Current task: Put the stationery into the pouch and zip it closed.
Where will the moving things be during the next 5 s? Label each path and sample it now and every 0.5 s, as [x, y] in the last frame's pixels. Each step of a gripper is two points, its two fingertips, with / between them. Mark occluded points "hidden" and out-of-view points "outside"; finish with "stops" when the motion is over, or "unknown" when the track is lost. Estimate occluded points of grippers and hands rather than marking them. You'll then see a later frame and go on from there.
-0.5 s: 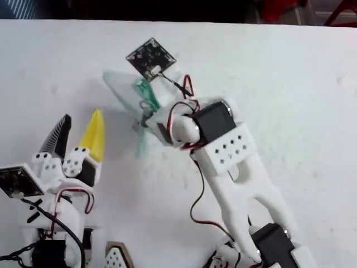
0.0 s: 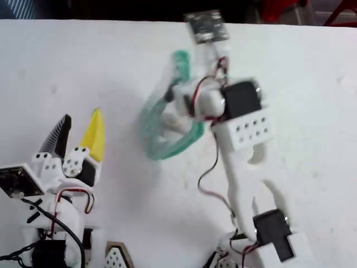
clear pouch with teal trim: [172, 114] [178, 119] [185, 125] [181, 126] stops
left gripper: [68, 114]/[98, 108] [69, 114]/[100, 107] [70, 113]/[101, 106] [70, 113]/[101, 106] [70, 113]/[101, 106] [70, 113]/[101, 106] [76, 110]/[107, 104] [78, 109]/[98, 106] [80, 109]/[89, 108] [75, 115]/[78, 116] [61, 133]/[64, 134]
right gripper: [167, 99]/[170, 97] [194, 106]/[197, 104] [221, 113]/[224, 111] [217, 115]/[221, 111] [213, 116]/[218, 112] [211, 114]/[221, 110] [246, 114]/[253, 111] [243, 115]/[249, 112] [240, 116]/[246, 114] [241, 121]/[246, 118] [248, 130]/[253, 128]

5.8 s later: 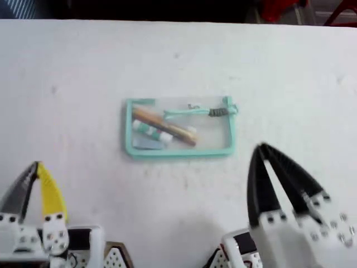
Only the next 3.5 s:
left gripper: [37, 161]/[40, 162] [52, 148]/[55, 149] [70, 136]/[73, 137] [83, 142]/[86, 142] [90, 156]/[93, 157] [91, 173]/[94, 174] [91, 179]/[94, 179] [91, 179]/[94, 179]
right gripper: [259, 145]/[264, 143] [267, 177]/[273, 175] [255, 148]/[261, 146] [237, 131]/[241, 130] [222, 144]/[227, 143] [219, 178]/[223, 176] [219, 186]/[223, 185] [219, 186]/[223, 185]

